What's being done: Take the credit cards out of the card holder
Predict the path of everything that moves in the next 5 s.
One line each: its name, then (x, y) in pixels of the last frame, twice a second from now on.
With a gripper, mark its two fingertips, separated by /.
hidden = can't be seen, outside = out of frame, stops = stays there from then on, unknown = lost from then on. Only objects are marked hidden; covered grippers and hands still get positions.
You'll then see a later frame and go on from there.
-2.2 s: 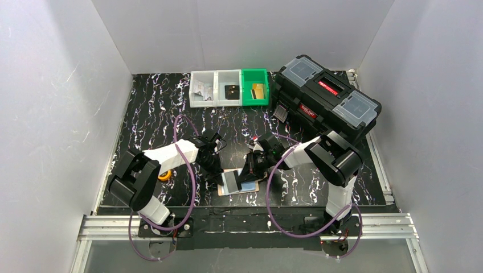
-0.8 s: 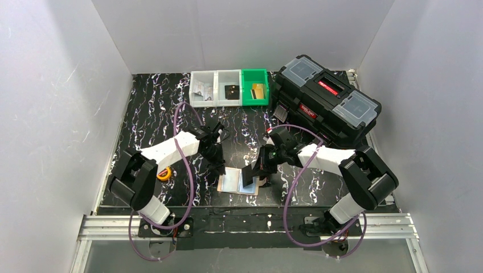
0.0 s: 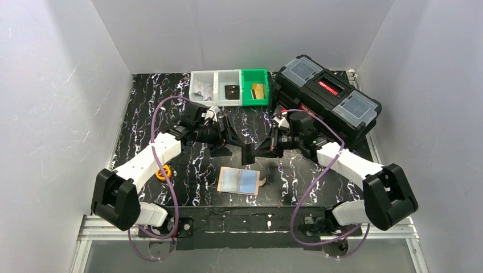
black credit card: (248, 155) (244, 152) (243, 147) (232, 111) (233, 87) (233, 91) stops
robot's left gripper: (233, 153)/(244, 145) (241, 149)/(246, 144) (244, 146)/(244, 146) (239, 108)/(239, 108) (232, 84)/(232, 84) (230, 87)/(230, 87) (226, 85)/(233, 80) (217, 93)/(226, 88) (212, 144)/(222, 140) (201, 166)/(213, 161) (199, 168)/(210, 164)
robot's right gripper: (252, 154)/(252, 154) (247, 147)/(247, 147) (245, 145)/(253, 156) (260, 146)/(273, 154) (272, 154)/(288, 161) (273, 157)/(290, 163) (271, 158)/(289, 164) (268, 155)/(285, 162) (250, 162)/(268, 168) (229, 170)/(248, 173) (225, 179)/(244, 178)

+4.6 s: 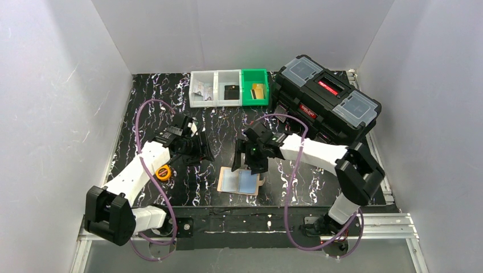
robot's left gripper: (202, 164)/(213, 160) (199, 169)/(210, 164) (199, 171)/(210, 166) (204, 174)/(213, 169) (215, 179)/(222, 175) (222, 182)/(227, 180) (227, 182)/(231, 180) (230, 182)/(230, 182) (228, 178)/(228, 178) (235, 175)/(237, 174) (242, 173)/(246, 171)
robot's right gripper: (232, 169)/(250, 173) (224, 177)/(243, 177) (223, 181)/(241, 178) (230, 182)/(237, 180) (236, 182)/(237, 182) (236, 182)/(236, 182) (236, 182)/(236, 182) (235, 181)/(237, 181) (235, 167)/(244, 167) (246, 165)/(256, 165) (252, 167)/(262, 167)

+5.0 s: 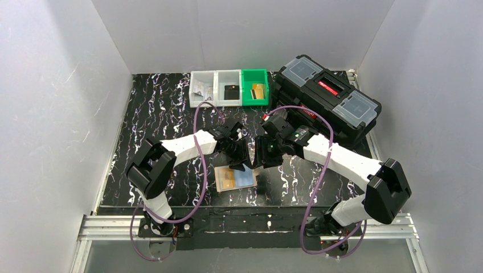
robot's left gripper: (246, 170)/(252, 168) (230, 162)/(237, 160) (220, 173)/(221, 172) (220, 178)/(220, 178) stops
robot's right gripper: (253, 166)/(263, 166) (246, 165)/(257, 166) (233, 169)/(240, 170) (229, 172)/(236, 174) (230, 176)/(237, 178) stops

